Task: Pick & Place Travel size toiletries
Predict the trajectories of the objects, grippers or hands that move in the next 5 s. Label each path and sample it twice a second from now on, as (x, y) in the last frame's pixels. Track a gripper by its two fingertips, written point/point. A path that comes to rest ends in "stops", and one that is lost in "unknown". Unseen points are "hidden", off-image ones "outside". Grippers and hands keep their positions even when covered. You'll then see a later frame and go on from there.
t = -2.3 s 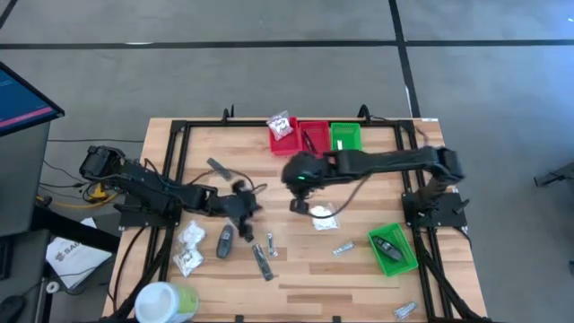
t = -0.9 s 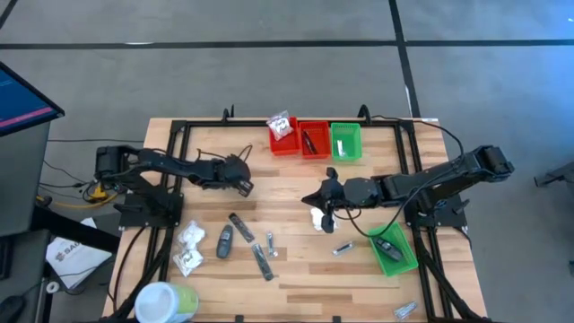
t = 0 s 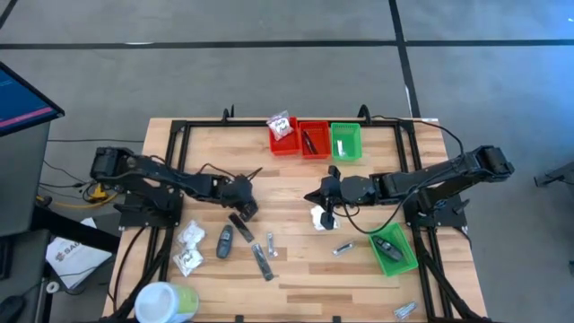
dark comb in clear wrapper: hidden hidden (282, 221) (293, 224) (293, 224) (293, 224) (293, 224) (292, 221) (291, 217) (290, 213) (291, 211)
robot's left gripper: (248, 200)/(248, 200) (278, 220)/(278, 220) (276, 230)/(276, 230) (301, 224)/(301, 224) (290, 212)/(290, 212) (297, 226)/(297, 226) (298, 228)/(298, 228) (300, 225)/(300, 225) (299, 214)/(299, 214) (278, 195)/(278, 195) (276, 209)/(277, 209)
robot's right gripper: (304, 197)/(304, 197) (306, 199)/(306, 199) (303, 208)/(303, 208) (305, 209)/(305, 209) (307, 209)/(307, 209) (306, 208)/(306, 208) (305, 207)/(305, 207) (305, 208)/(305, 208) (300, 206)/(300, 206) (297, 199)/(297, 199) (300, 199)/(300, 199)

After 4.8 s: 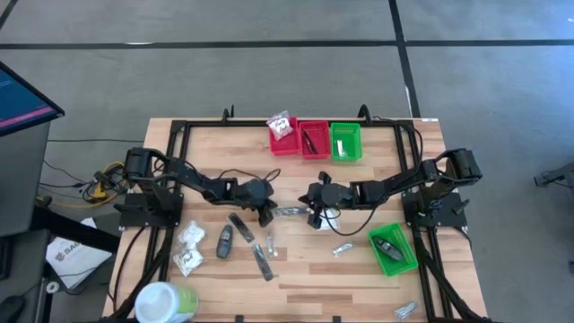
robot's left gripper: (276, 207)/(276, 207) (277, 212)/(277, 212) (281, 213)/(281, 213) (280, 214)/(280, 214) (278, 211)/(278, 211) (276, 209)/(276, 209) (277, 213)/(277, 214) (275, 212)/(275, 213) (274, 211)/(274, 211) (281, 206)/(281, 206) (288, 216)/(288, 216)
robot's right gripper: (299, 199)/(299, 199) (301, 202)/(302, 201) (312, 212)/(315, 204) (306, 208)/(308, 200) (305, 205)/(306, 197) (305, 205)/(306, 196) (303, 205)/(305, 196) (303, 211)/(304, 201) (299, 210)/(300, 199) (297, 214)/(297, 203) (296, 205)/(297, 194)

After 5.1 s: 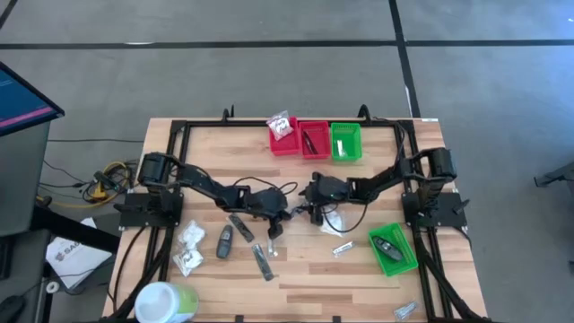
dark comb in clear wrapper: (294, 211) (276, 214) (276, 213) (278, 215) (280, 216) (279, 216) (279, 215) (279, 212) (278, 218) stops
robot's left gripper: (288, 219)/(288, 219) (265, 222)/(265, 222) (263, 214)/(263, 214) stops
robot's right gripper: (297, 207)/(298, 195) (294, 213)/(295, 201) (287, 215)/(287, 203) (285, 211)/(285, 202) (285, 218)/(284, 203) (285, 223)/(283, 208) stops

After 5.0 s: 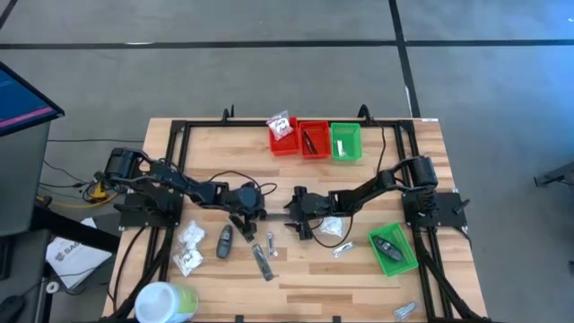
dark comb in clear wrapper: (278, 216) (278, 214) (278, 214) (286, 187) (305, 150) (309, 142) (326, 139) (320, 132) (316, 128) (310, 127) (312, 141)
robot's left gripper: (265, 212)/(265, 212) (265, 213)/(265, 213) (265, 212)/(265, 213) (254, 184)/(254, 184) (249, 181)/(249, 181) (250, 181)/(250, 182) (250, 181)/(250, 181) (250, 180)/(250, 180) (253, 189)/(253, 189) (256, 165)/(257, 165) (257, 155)/(257, 155)
robot's right gripper: (285, 222)/(284, 208) (284, 220)/(284, 206) (285, 212)/(285, 207) (286, 193)/(287, 193) (309, 153)/(309, 153) (316, 147)/(316, 147) (335, 152)/(335, 152) (325, 142)/(325, 142) (320, 138)/(320, 138) (319, 136)/(319, 136) (320, 145)/(320, 145)

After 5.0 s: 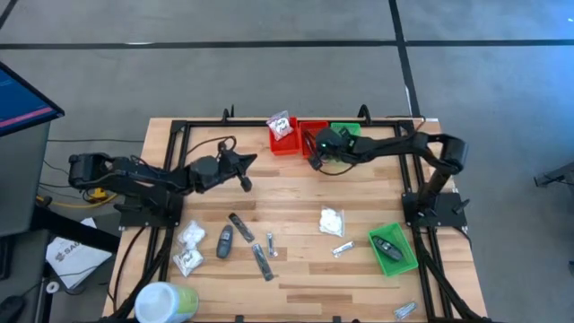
robot's left gripper: (257, 155)/(257, 155) (259, 159)/(260, 159) (265, 172)/(265, 172) (269, 194)/(269, 194) (267, 211)/(267, 211) (266, 214)/(266, 214) (267, 209)/(267, 209) stops
robot's right gripper: (320, 145)/(320, 145) (316, 141)/(323, 136) (306, 153)/(316, 141) (305, 195)/(310, 178) (309, 202)/(312, 182) (309, 198)/(313, 179) (337, 192)/(347, 182) (336, 216)/(339, 211) (340, 223)/(340, 223) (323, 221)/(323, 221) (327, 229)/(327, 229)

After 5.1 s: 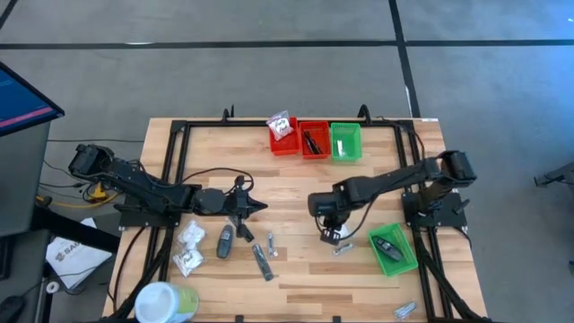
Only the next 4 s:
clear bag of white cotton: (337, 229) (335, 231) (321, 225) (321, 225) (321, 225) (321, 227) (321, 231) (323, 236) (326, 244)
robot's right gripper: (329, 227)/(329, 227) (346, 236)/(346, 236) (328, 217)/(328, 217) (333, 228)/(333, 228) (337, 227)/(337, 227) (331, 216)/(331, 216) (317, 217)/(317, 217) (312, 227)/(312, 227) (317, 237)/(317, 237)

